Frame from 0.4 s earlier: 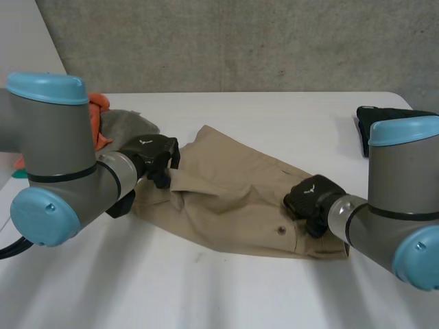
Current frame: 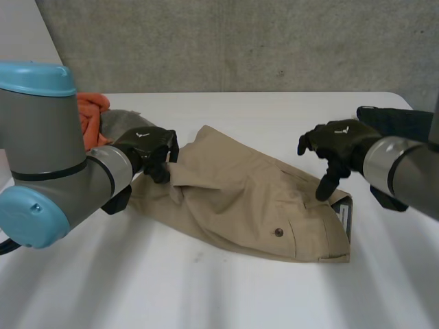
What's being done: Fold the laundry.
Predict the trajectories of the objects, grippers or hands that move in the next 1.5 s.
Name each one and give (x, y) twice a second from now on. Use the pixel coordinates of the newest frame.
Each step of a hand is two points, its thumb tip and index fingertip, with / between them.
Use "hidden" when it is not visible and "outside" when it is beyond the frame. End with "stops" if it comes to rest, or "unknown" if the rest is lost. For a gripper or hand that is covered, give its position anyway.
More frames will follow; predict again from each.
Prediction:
khaki shorts: (240, 202) (240, 200) (239, 77) (230, 131)
right robot hand: (321, 197)/(300, 152) (299, 198)/(286, 170) outside (309, 182)/(294, 163)

